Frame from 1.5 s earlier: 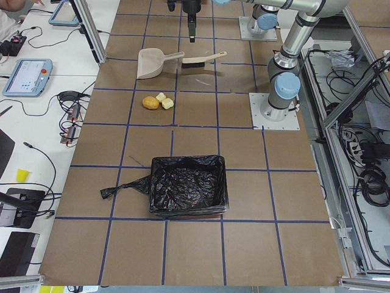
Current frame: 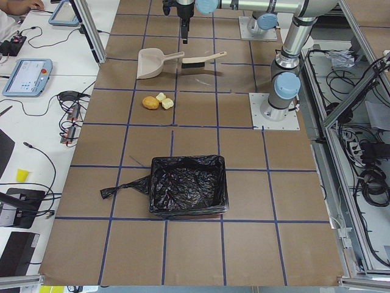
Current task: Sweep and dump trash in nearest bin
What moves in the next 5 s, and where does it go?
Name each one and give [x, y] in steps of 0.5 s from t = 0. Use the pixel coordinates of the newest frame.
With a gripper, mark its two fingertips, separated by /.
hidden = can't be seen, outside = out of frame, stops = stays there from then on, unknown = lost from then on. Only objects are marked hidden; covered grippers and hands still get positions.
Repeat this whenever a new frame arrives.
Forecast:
beige dustpan: [154, 62] [154, 62] [154, 62] [154, 62] [153, 60] [150, 56] [147, 51] [139, 55] [137, 64] [141, 76] [144, 89]
robot's left gripper: [184, 45]/[185, 33] [173, 51]/[174, 41] [175, 58]/[176, 48] [178, 62]/[178, 52] [178, 62]/[178, 55] [178, 60]/[178, 56] [172, 53]/[172, 50] [165, 57]/[166, 54] [162, 68]/[165, 64] [162, 83]/[167, 79] [164, 103]/[169, 100]

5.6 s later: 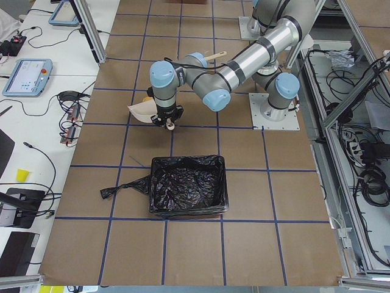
beige dustpan: [149, 113] [152, 120] [155, 128] [157, 130] [159, 127] [161, 125] [163, 119] [163, 118] stops
robot's left gripper: [167, 130]/[173, 128] [166, 143]/[172, 140] [169, 151]/[175, 148] [168, 148]/[174, 146] [168, 146]/[175, 144] [167, 145]/[174, 144] [166, 141]/[173, 140] [165, 140]/[172, 139] [165, 137]/[171, 136] stops

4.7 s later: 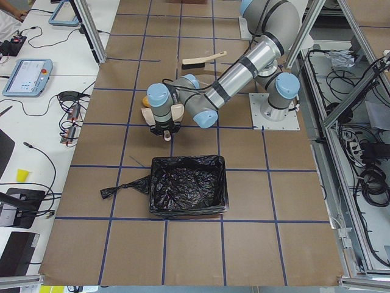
robot's right gripper: outside outside outside outside outside [201, 10]/[200, 2] [217, 36]/[214, 27] [220, 57]/[217, 48] [220, 63]/[217, 54] [219, 61]/[218, 58] [218, 60]/[217, 57]

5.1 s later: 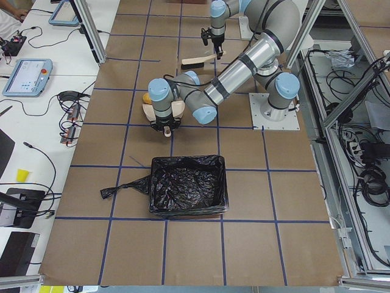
hand brush with black bristles: [199, 61] [193, 56] [186, 52] [177, 58] [170, 64] [167, 75] [165, 86] [172, 94] [185, 93] [183, 87] [178, 79]
robot's right gripper: [218, 60]/[217, 57] [214, 58]/[213, 55] [205, 57]/[206, 54] [194, 62]/[196, 60] [186, 72]/[188, 69] [179, 83]/[181, 80] [183, 89]/[183, 86] [191, 94]/[189, 91] [200, 98]/[198, 95] [200, 90]/[199, 87] [198, 79]/[196, 76]

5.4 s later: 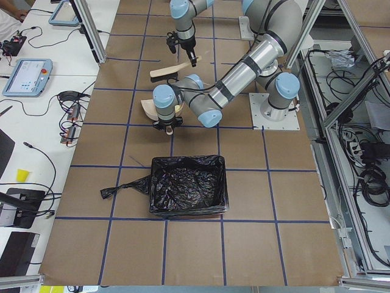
beige dustpan: [163, 109] [160, 112] [157, 114] [161, 126] [172, 147] [185, 168] [198, 189] [194, 195] [190, 198] [188, 194] [186, 190]
hand brush with black bristles: [171, 71] [178, 50] [185, 28] [191, 19] [194, 20] [194, 20] [194, 21] [194, 21] [193, 23] [192, 27] [190, 31]
orange-brown potato-like lump: hidden hidden [159, 120] [165, 131] [177, 152] [190, 172] [204, 192] [190, 183] [180, 177] [181, 176] [182, 175]
small pale yellow food chunk: hidden hidden [170, 112] [175, 122] [187, 142] [200, 161] [213, 181] [207, 184] [203, 185] [204, 183] [204, 180]
larger yellow food chunk: [175, 108] [173, 105] [170, 102] [174, 111] [183, 130] [195, 150] [207, 170] [201, 174] [197, 176] [199, 174] [200, 171]
robot's left gripper: [167, 131]/[173, 130] [167, 130]/[173, 129] [171, 132]/[177, 129] [189, 152]/[194, 146] [211, 176]/[215, 170] [230, 197]/[234, 191] [238, 207]/[242, 200] [230, 210]/[235, 204] [225, 214]/[230, 209] [224, 213]/[230, 207] [222, 203]/[228, 199]
robot's right gripper: [194, 70]/[193, 66] [193, 44]/[193, 41] [200, 24]/[200, 21] [210, 21]/[210, 18] [212, 21]/[212, 19] [212, 21]/[212, 19] [212, 21]/[212, 19] [212, 22]/[211, 20] [211, 24]/[211, 21] [207, 30]/[207, 28] [207, 32]/[207, 30]

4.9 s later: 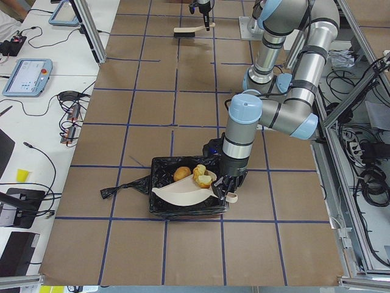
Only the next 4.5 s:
beige dustpan: [186, 190] [186, 189] [186, 188] [186, 186] [183, 185] [183, 186] [185, 186] [184, 180] [182, 175] [177, 165]
small pale yellow food chunk: [204, 181] [203, 178] [203, 175] [202, 172] [201, 174] [201, 175] hidden hidden hidden [212, 184]
larger yellow food chunk: [200, 172] [198, 170] [197, 168] [195, 166] [196, 169] [200, 172] [205, 174] [205, 176] stops
robot's left gripper: [222, 204]/[228, 200] [223, 200]/[230, 197] [218, 199]/[226, 196] [214, 196]/[222, 193] [214, 196]/[222, 193] [208, 193]/[217, 191] [212, 194]/[221, 191] [217, 195]/[226, 192] [213, 189]/[222, 186] [198, 169]/[207, 167]
robot's right gripper: [207, 32]/[207, 29] [208, 33]/[208, 30] [208, 34]/[208, 29] [207, 33]/[207, 26] [197, 22]/[197, 15] [188, 1]/outside outside outside stops

